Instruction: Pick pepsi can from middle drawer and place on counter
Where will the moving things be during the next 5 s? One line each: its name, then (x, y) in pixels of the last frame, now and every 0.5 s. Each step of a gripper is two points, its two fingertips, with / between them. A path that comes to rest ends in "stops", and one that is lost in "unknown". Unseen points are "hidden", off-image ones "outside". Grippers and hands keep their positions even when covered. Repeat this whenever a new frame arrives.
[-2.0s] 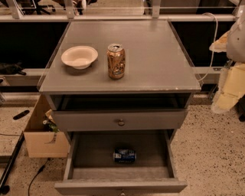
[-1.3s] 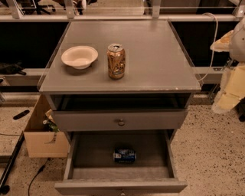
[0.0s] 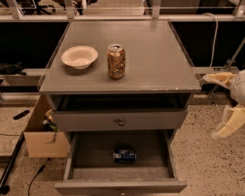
robot gripper: (204, 77)/(214, 136) (197, 91)/(207, 148) (190, 116)/(196, 171) (179, 130)/(180, 179) (175, 132)/(177, 181) (167, 139)/(167, 186) (162, 141)/(158, 181) (158, 142)/(155, 181) (149, 144)/(145, 180) (147, 143)/(140, 176) (145, 142)/(137, 172)

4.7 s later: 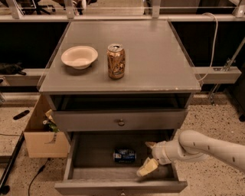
robot gripper: (146, 143)/(139, 174) (145, 142)/(137, 170) (143, 141)/(134, 169) (140, 140)/(131, 168) (137, 139)/(128, 168) (138, 140)/(128, 167) (137, 139)/(126, 167) (135, 140)/(124, 168) (133, 143)/(124, 166) (130, 146)/(124, 161) (130, 148)/(124, 160)

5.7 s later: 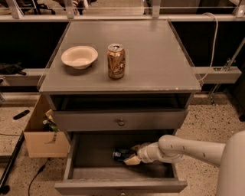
blue pepsi can: (124, 154) (129, 156) (138, 151) (154, 143) (158, 142) (159, 141) (171, 132) (176, 118) (181, 105) (183, 84) (181, 60)
robot gripper: (130, 149)/(125, 162) (135, 149)/(129, 164) (144, 145)/(138, 160) (161, 135)/(155, 153) (164, 133)/(160, 152) (165, 132)/(160, 151) (176, 122)/(173, 144) (182, 107)/(178, 131) (187, 93)/(183, 118) (189, 72)/(185, 97) (188, 48)/(184, 73)

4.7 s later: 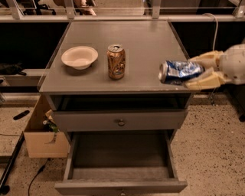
blue pepsi can: (182, 72) (180, 60) (175, 58) (167, 54) (159, 51) (153, 50) (153, 54) (154, 57) (155, 60) (155, 62) (155, 64)
robot gripper: (188, 60)/(185, 85) (187, 47)/(182, 72) (181, 45)/(177, 70) (173, 42)/(169, 65) (165, 38)/(161, 61) (159, 38)/(156, 59) (158, 42)/(155, 62) (159, 46)/(156, 65) (160, 50)/(157, 68) (160, 53)/(157, 70) (160, 54)/(157, 71)

